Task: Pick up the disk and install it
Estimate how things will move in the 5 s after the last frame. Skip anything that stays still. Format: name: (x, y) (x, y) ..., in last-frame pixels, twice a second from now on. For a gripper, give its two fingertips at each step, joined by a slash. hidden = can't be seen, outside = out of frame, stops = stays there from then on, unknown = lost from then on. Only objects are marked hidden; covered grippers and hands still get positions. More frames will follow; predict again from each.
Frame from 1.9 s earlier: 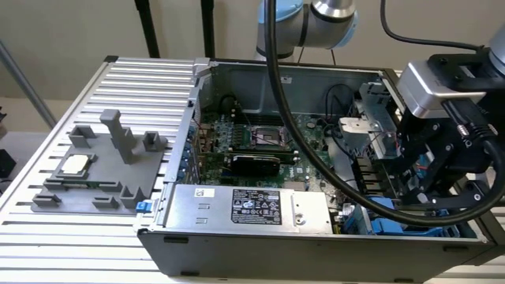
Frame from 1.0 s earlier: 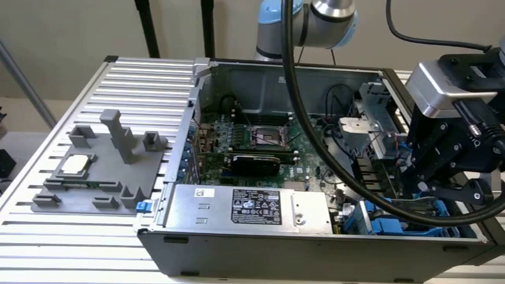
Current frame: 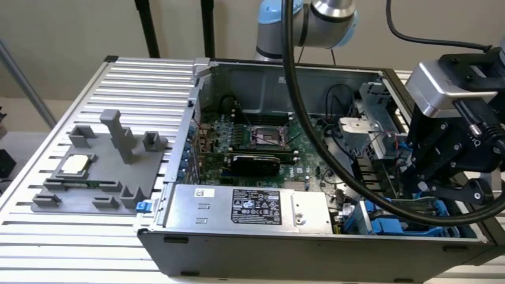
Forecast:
gripper: (408, 184)/(408, 184) (408, 184)/(408, 184) (408, 184)/(408, 184) (412, 183)/(412, 183) (423, 182)/(423, 182) (432, 180)/(432, 180) (438, 177)/(438, 177) (436, 176)/(436, 176) (430, 177)/(430, 177) (422, 179)/(422, 179) (408, 150)/(438, 202)

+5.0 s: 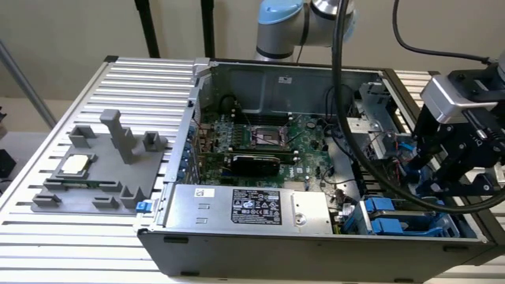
gripper: (408, 150)/(438, 202) (408, 151)/(438, 204) (414, 162)/(446, 219) (416, 165)/(449, 224) (418, 162)/(448, 221) (420, 163)/(451, 221) (422, 164)/(453, 222) stops

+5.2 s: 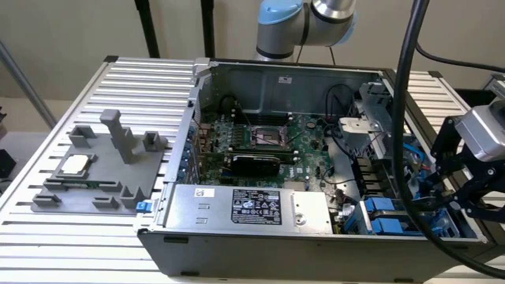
gripper: (424, 162)/(457, 220) (424, 161)/(458, 220) (434, 192)/(434, 192) (434, 193)/(434, 193) (434, 193)/(434, 193) (432, 193)/(432, 193) (424, 193)/(424, 193) (418, 195)/(418, 195) (416, 198)/(416, 198) stops

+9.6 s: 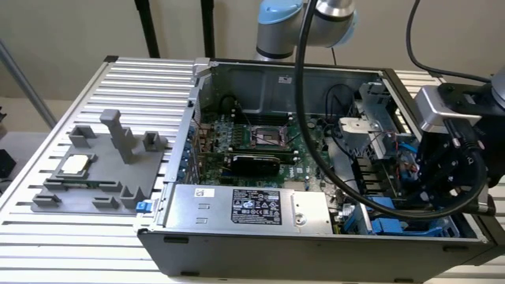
gripper: (413, 196)/(413, 196) (414, 197)/(414, 197) (414, 199)/(414, 199) (414, 199)/(414, 199) (411, 169)/(431, 223) (417, 161)/(439, 217) (425, 152)/(449, 209) (424, 149)/(449, 206) (413, 149)/(435, 206) stops

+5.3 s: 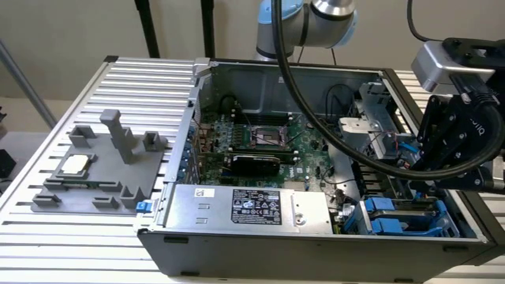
gripper: (412, 149)/(434, 206) (412, 149)/(434, 206) (415, 148)/(438, 205) (416, 150)/(440, 206) (414, 153)/(438, 208) (414, 154)/(438, 209) (421, 186)/(421, 186) (420, 186)/(420, 186) (414, 186)/(414, 186) (411, 187)/(411, 187) (408, 189)/(408, 189)

